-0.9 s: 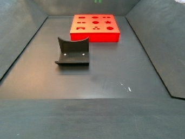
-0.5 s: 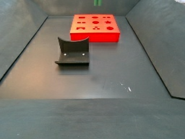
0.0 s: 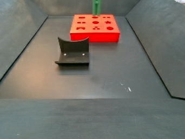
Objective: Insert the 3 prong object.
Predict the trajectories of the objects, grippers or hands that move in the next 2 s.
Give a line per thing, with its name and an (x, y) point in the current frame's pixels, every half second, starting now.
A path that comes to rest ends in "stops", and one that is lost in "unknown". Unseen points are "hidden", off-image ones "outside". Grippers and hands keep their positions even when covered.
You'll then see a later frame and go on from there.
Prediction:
green three-prong peg: (97, 7) (96, 10) (96, 11) (97, 12) (98, 13)

